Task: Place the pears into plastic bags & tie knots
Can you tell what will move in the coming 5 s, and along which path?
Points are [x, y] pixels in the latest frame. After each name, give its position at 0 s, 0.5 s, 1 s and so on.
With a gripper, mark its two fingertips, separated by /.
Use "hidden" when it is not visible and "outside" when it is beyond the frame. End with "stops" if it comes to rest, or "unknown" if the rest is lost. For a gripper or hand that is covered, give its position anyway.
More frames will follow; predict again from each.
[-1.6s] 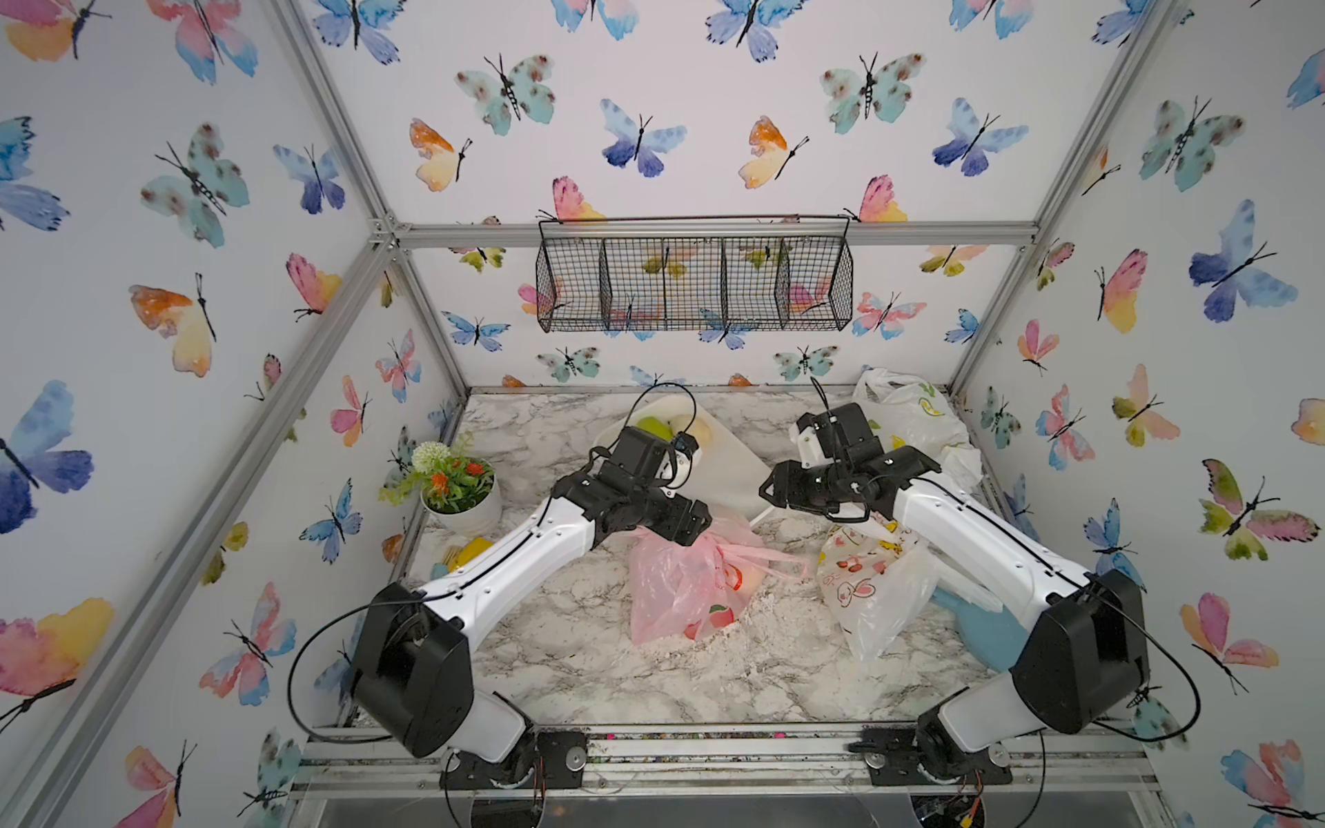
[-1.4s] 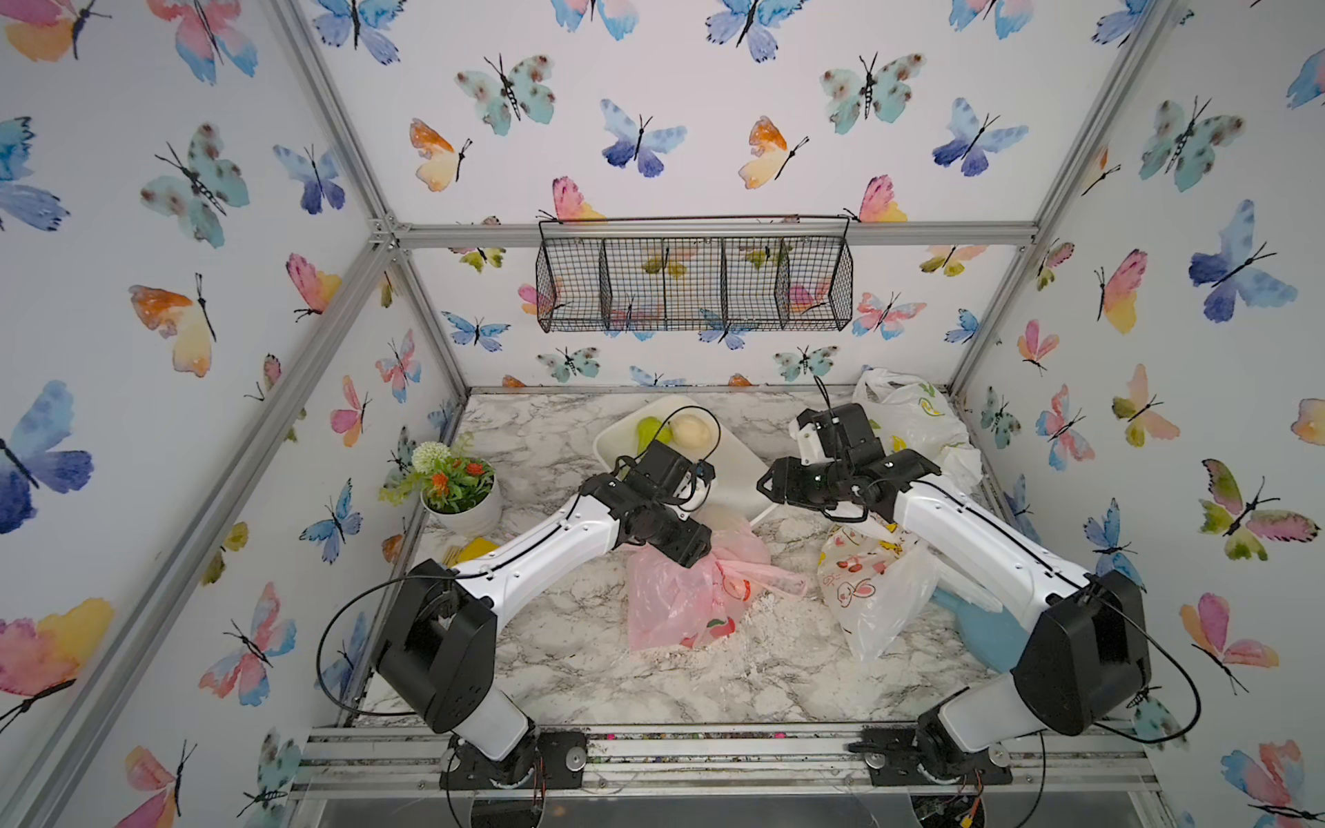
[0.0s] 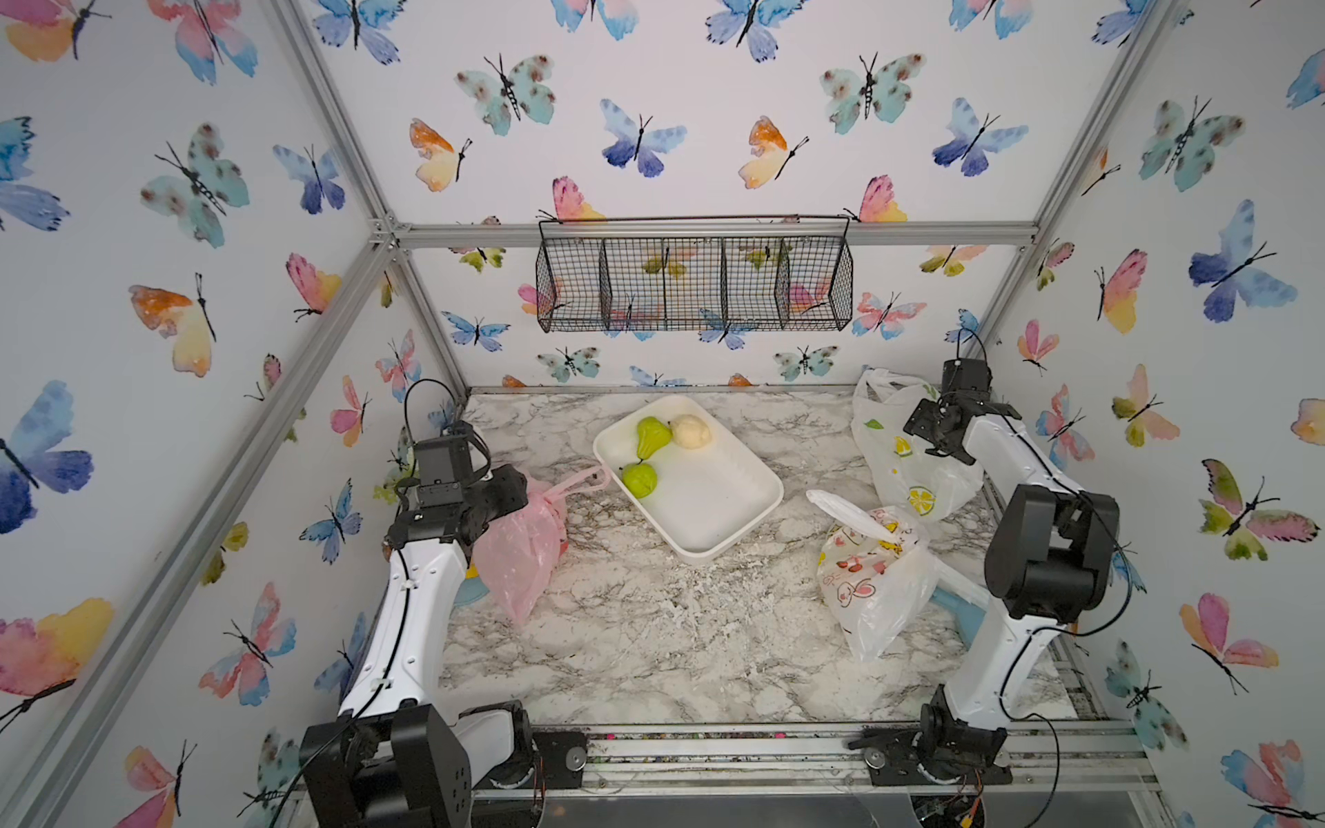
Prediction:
white plastic bag with lemon print: [913, 445] [913, 446] [910, 428] [907, 384] [822, 432] [715, 504] [687, 536] [679, 552] [666, 545] [647, 526] [629, 513]
robot's left gripper: [504, 487]/[525, 479] [515, 460]/[548, 452] [591, 458]/[622, 457] [608, 460]/[639, 460] [629, 452]/[664, 454] [608, 461]/[644, 461] [568, 480]/[609, 474] [596, 511]/[636, 509] [559, 466]/[602, 460] [543, 424]/[592, 418] [556, 419]/[607, 411]
robot's right gripper: [917, 425]/[958, 445] [948, 427]/[992, 449] [931, 468]/[949, 481] [936, 395]/[940, 397] [836, 429]/[837, 429] [727, 515]/[729, 514] [693, 536]/[711, 530] [705, 515]/[736, 512] [707, 521]/[708, 521] [712, 522]/[713, 521] [685, 535]/[686, 534]

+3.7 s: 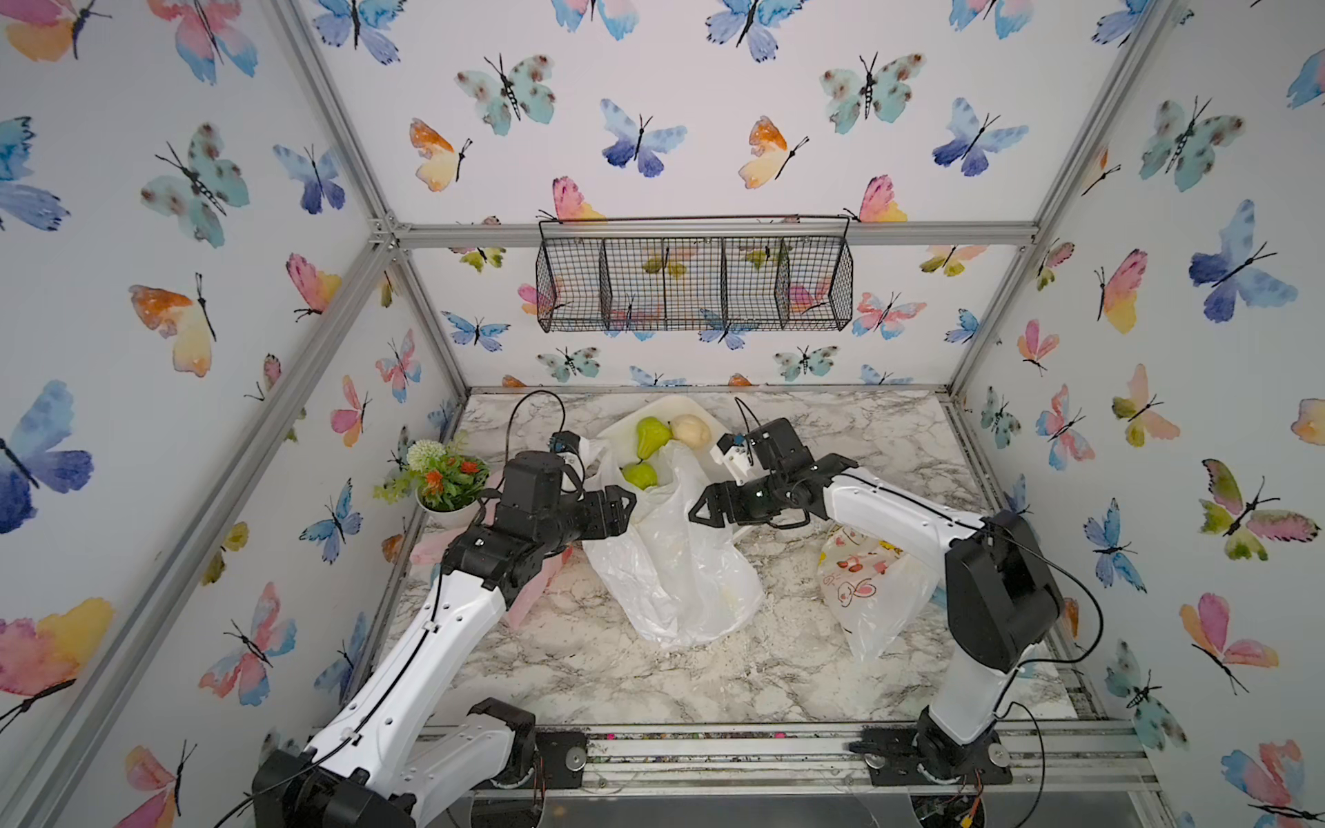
white plastic bag with lemon print: [677, 557] [659, 538] [640, 518] [627, 515] [627, 517] [601, 497] [599, 483] [598, 480] [607, 478] [650, 487] [690, 497]
white tray: [687, 476] [687, 476] [687, 476] [687, 476] [687, 476] [687, 476] [687, 476] [689, 476] [729, 469] [759, 466] [781, 464]
pale yellow pear: [692, 431] hidden hidden hidden hidden [692, 431] hidden [694, 435] [727, 433] [770, 435] [807, 437]
green pear: [640, 474] hidden hidden hidden hidden hidden hidden hidden hidden hidden [738, 434]
green pear: [652, 435] [652, 435] [652, 435] [652, 435] [652, 435] hidden hidden hidden hidden hidden [762, 416]
robot's left gripper: [595, 502]/[635, 500] [544, 444]/[591, 437] [550, 423]/[600, 417] [558, 410]/[609, 401] [589, 426]/[599, 425] [569, 390]/[571, 390] [606, 380]/[608, 381] [564, 363]/[567, 364] [580, 373]/[582, 374] [644, 382]/[645, 383] [683, 406]/[684, 407]
robot's right gripper: [689, 518]/[717, 517] [714, 515]/[715, 514] [704, 526]/[705, 524] [676, 539]/[677, 538] [670, 538]/[675, 532] [747, 508]/[779, 501] [741, 428]/[780, 419] [734, 451]/[768, 446] [768, 472]/[784, 472] [832, 484]/[862, 488] [800, 415]/[841, 418]

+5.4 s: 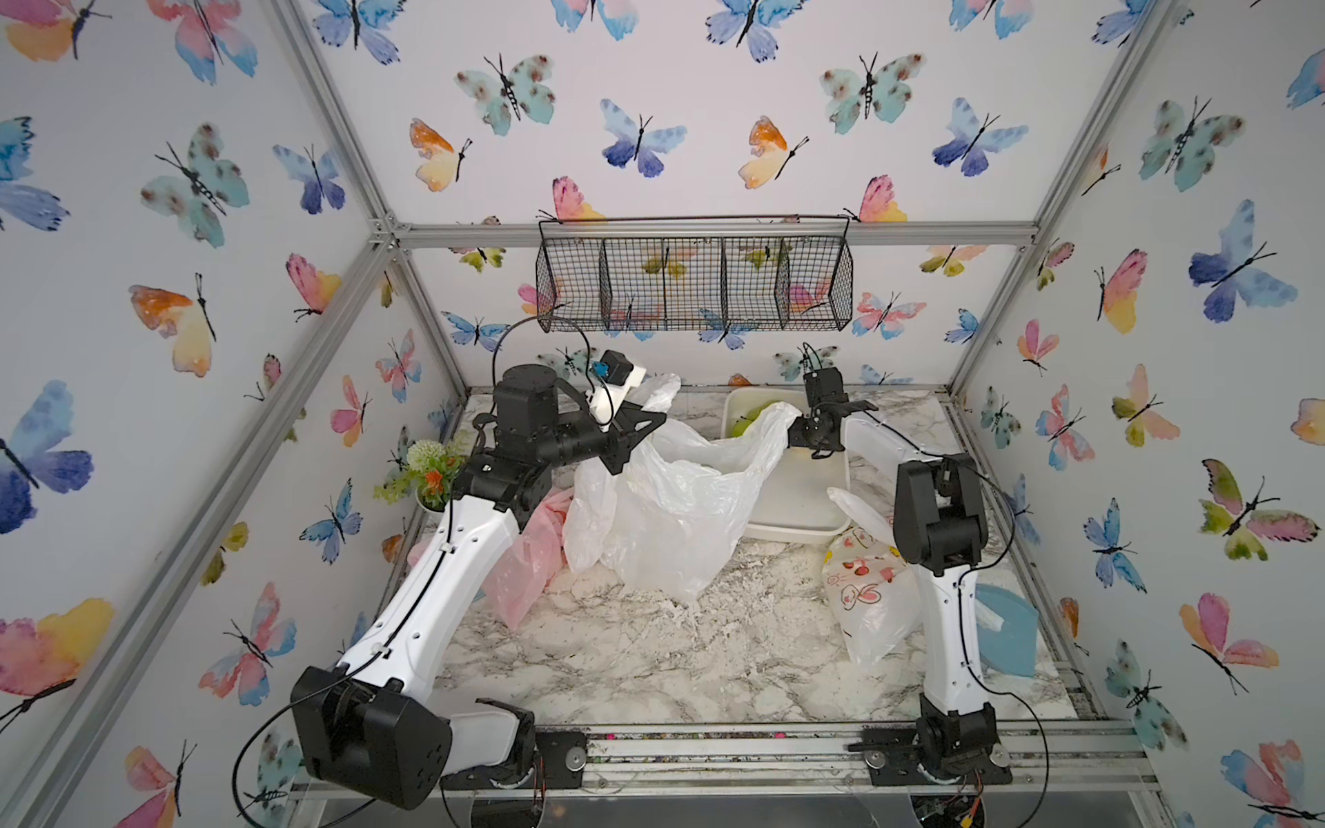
white plastic bag with lemon print: [669, 499] [669, 499] [660, 501] [657, 542] [652, 548] [647, 545] [645, 553] [645, 560] stops
green pear: [745, 431] [745, 431] hidden [747, 433] [747, 433] [747, 433] hidden hidden hidden [681, 540] [712, 550]
robot's left gripper: [662, 415]/[663, 416] [662, 412]/[664, 414] [659, 406]/[660, 407] [660, 438]/[661, 439] [659, 451]/[660, 452] [639, 447]/[641, 448] [641, 464]/[642, 465] [646, 465]/[648, 466] [653, 448]/[655, 449] [669, 455]/[671, 456] [671, 439]/[673, 440]
robot's right gripper: [785, 435]/[823, 437] [791, 418]/[819, 421] [718, 405]/[739, 397] [654, 526]/[674, 530] [647, 505]/[688, 502] [765, 390]/[802, 398] [732, 430]/[768, 442] [732, 432]/[761, 440] [694, 453]/[718, 445] [667, 542]/[682, 535] [704, 573]/[722, 570]

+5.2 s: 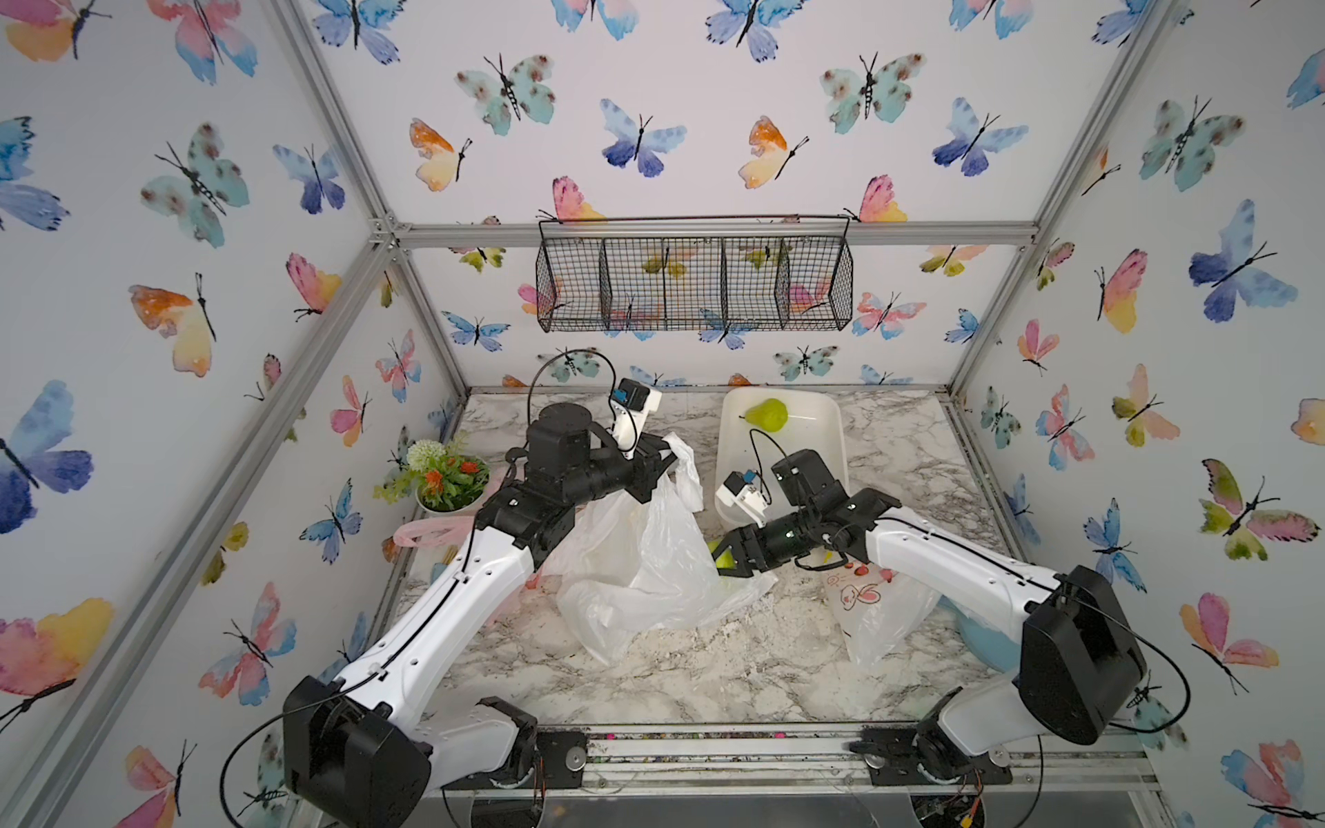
green pear: [729, 555] [702, 513] hidden hidden hidden hidden hidden hidden hidden hidden hidden
green pear: [768, 416] [768, 416] [768, 416] [768, 416] [767, 416] [764, 416] [769, 413] [764, 428] [710, 509] hidden hidden
robot's right gripper: [705, 568]/[723, 564] [666, 523]/[680, 525] [625, 515]/[650, 516] [671, 483]/[699, 480] [774, 425]/[812, 439] [754, 416]/[787, 430] [757, 414]/[781, 425] [753, 429]/[777, 430] [689, 526]/[708, 515] [642, 544]/[666, 540] [700, 504]/[736, 499]

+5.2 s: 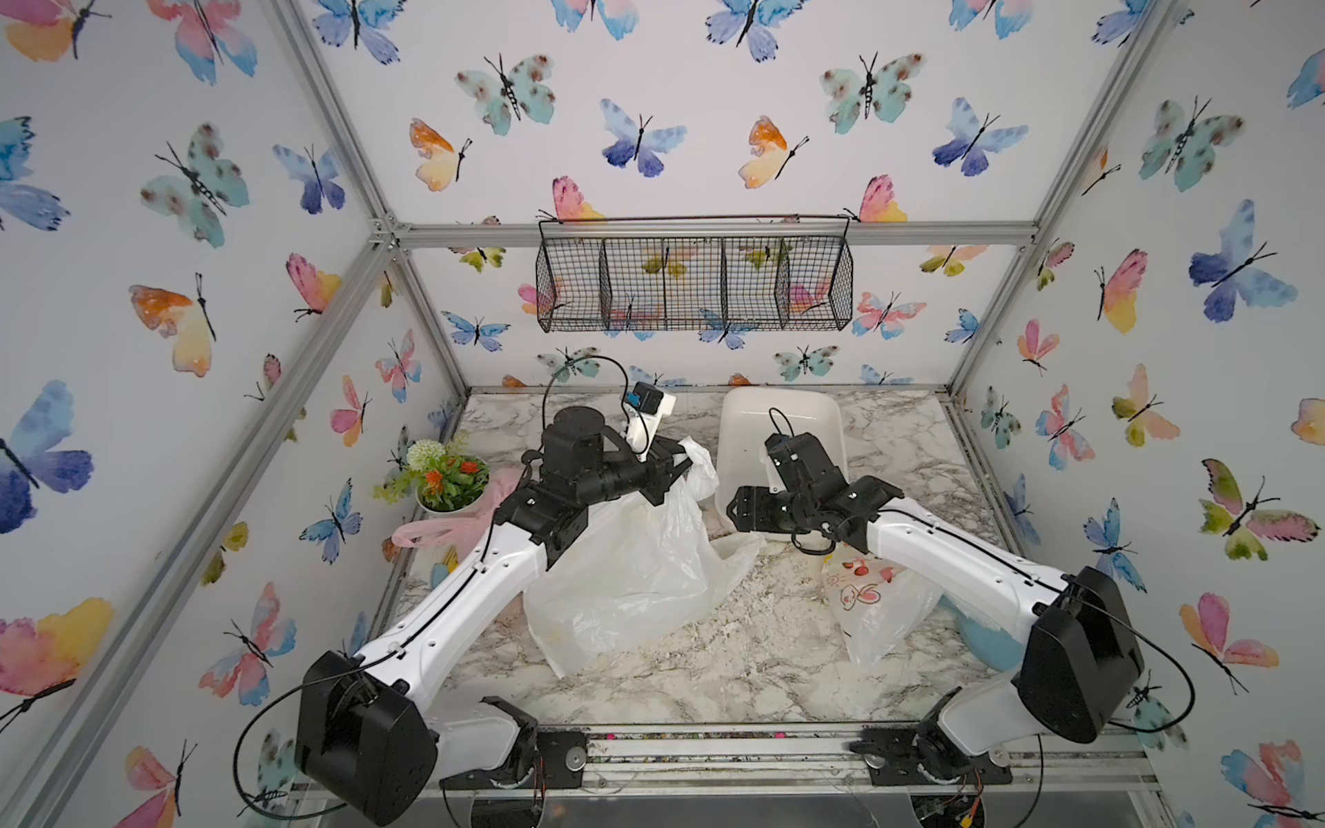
white plastic bag with lemon print: [627, 567] [627, 569] [652, 532] [676, 494] [698, 501] [701, 506] [695, 515] [687, 512] [685, 515] [685, 511] [675, 509]
robot's left gripper: [700, 450]/[701, 451] [698, 454]/[699, 456] [684, 450]/[686, 451] [616, 410]/[618, 410] [646, 465]/[648, 465] [646, 438]/[648, 438] [649, 446]/[651, 447] [623, 440]/[625, 440] [621, 440]/[623, 441] [622, 442]/[624, 442] [611, 438]/[642, 458]
robot's right gripper: [727, 512]/[763, 514] [738, 537]/[774, 552] [735, 525]/[739, 526] [705, 356]/[706, 356] [749, 423]/[763, 422] [727, 374]/[758, 349] [672, 446]/[686, 406] [663, 404]/[679, 358] [629, 458]/[637, 419] [643, 431]/[645, 422] [625, 406]/[626, 404]

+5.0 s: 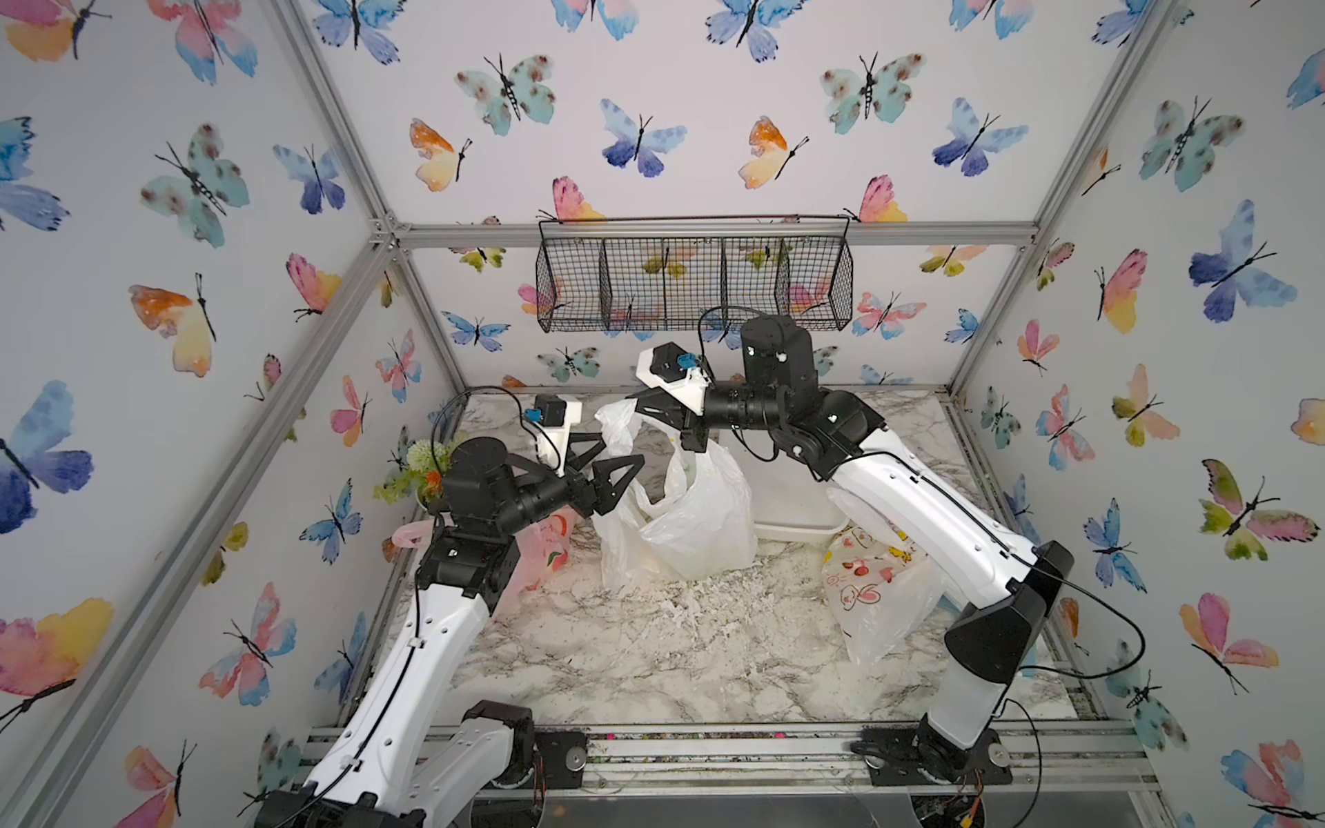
white plastic bag with lemon print: [675, 509] [672, 513] [672, 517] [666, 519] stops
robot's left gripper: [611, 438]/[642, 458] [622, 447]/[647, 481] [648, 459]/[656, 477] [644, 455]/[645, 456] [637, 448]/[638, 449] [636, 452]/[637, 453] [636, 455]/[637, 456] [630, 444]/[631, 445] [667, 477]/[671, 480] [667, 478]/[676, 493] [663, 467]/[675, 490]
robot's right gripper: [625, 406]/[626, 404] [633, 416]/[633, 414] [636, 415]/[636, 413] [704, 376]/[721, 344] [747, 446]/[778, 423] [706, 453]/[727, 434] [689, 459]/[692, 435] [703, 468]/[703, 467] [675, 477]/[676, 476] stops

